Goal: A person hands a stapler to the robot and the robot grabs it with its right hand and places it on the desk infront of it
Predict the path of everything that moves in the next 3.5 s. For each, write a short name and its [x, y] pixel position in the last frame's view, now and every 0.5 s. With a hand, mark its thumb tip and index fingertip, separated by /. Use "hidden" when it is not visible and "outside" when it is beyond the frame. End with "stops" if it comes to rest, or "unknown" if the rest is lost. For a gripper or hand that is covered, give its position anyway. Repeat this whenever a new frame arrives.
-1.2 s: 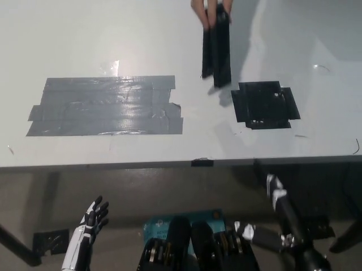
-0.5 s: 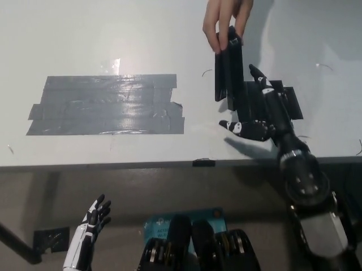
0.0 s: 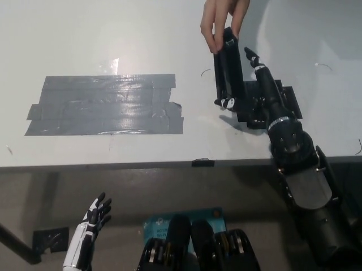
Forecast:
black stapler: [228, 69] [231, 74] [233, 79] [222, 95] [216, 103] stops
left robot hand: [96, 209]/[104, 193] [96, 208]/[105, 191] [96, 208]/[105, 191] [96, 206]/[105, 189] [97, 202]/[106, 184] [102, 199]/[108, 181] [103, 197]/[110, 180] [105, 204]/[114, 189]
right robot hand: [215, 102]/[245, 48] [215, 102]/[238, 63] [223, 109]/[239, 83] [231, 104]/[234, 77] [241, 103]/[232, 82] [252, 104]/[249, 60] [284, 76]/[312, 17] [266, 162]/[301, 96]

